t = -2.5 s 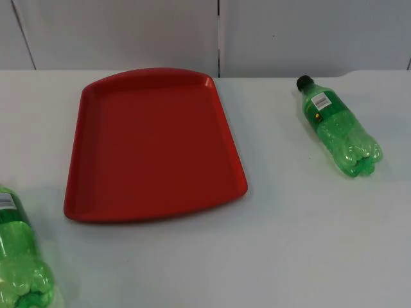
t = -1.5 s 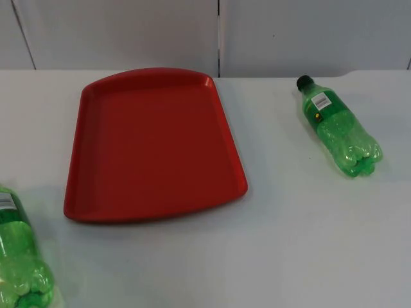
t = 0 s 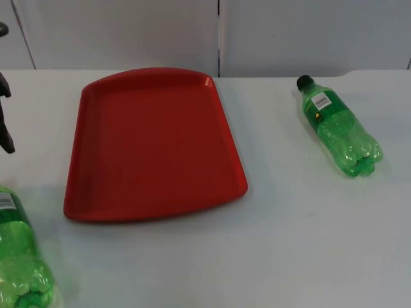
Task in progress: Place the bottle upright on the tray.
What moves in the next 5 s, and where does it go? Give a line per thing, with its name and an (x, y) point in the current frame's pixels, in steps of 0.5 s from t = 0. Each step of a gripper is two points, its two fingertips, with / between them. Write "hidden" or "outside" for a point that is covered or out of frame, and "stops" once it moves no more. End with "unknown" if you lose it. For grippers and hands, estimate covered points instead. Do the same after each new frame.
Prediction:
green plastic bottle: (14, 240) (14, 240) (14, 240) (14, 240) (14, 240) (14, 240) (15, 237) (17, 169) (21, 48) (45, 13) (78, 32)
robot's left gripper: outside outside/(17, 193) outside/(27, 206) outside/(34, 208) outside/(34, 213) outside/(30, 218) outside/(22, 222) outside/(22, 145) outside outside outside

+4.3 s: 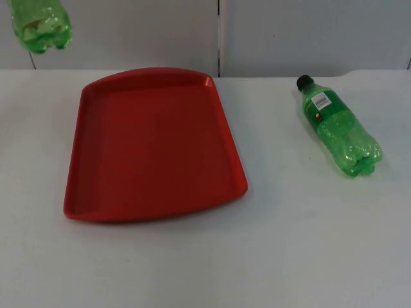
green plastic bottle: (32, 5) (65, 24) (98, 43) (119, 62) (128, 70) (129, 73) stops
robot's left gripper: outside outside outside/(117, 2) (115, 25)/(139, 33) (125, 35)/(147, 44) (127, 38)/(161, 56) (131, 43)/(164, 63) (125, 56)/(154, 78) (111, 66)/(137, 87) (79, 92)/(98, 115) (51, 66)/(65, 85)

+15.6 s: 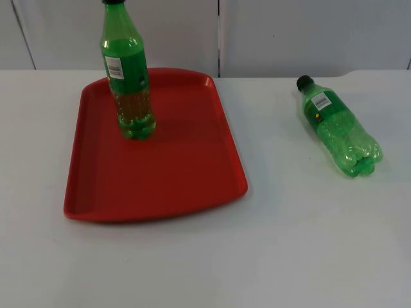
green plastic bottle: (339, 128) (339, 128) (339, 128) (339, 128) (339, 128) (339, 128) (339, 128) (339, 128) (342, 126) (357, 38) (385, 2)
robot's right gripper: outside outside outside (364, 21)/outside (332, 71)/(382, 68) (314, 97)/(361, 96) (304, 118)/(348, 117) (302, 122)/(341, 122) (313, 120)/(336, 119) (325, 26)/(349, 25) outside

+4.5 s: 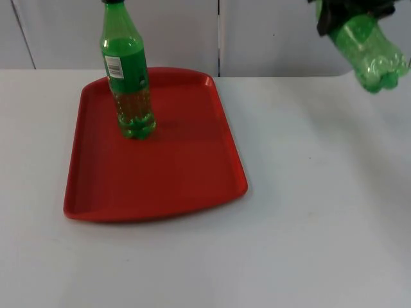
green plastic bottle: (357, 38) (385, 2) (398, 2) (396, 14) (328, 1) (251, 25) (192, 46) (158, 67) (123, 90) (114, 100) (128, 107)
robot's right gripper: (325, 26)/(349, 25) outside outside outside outside outside (156, 6)/outside (133, 41)/(147, 26) (90, 79)/(104, 62) (88, 99)/(101, 78) (103, 104)/(118, 87)

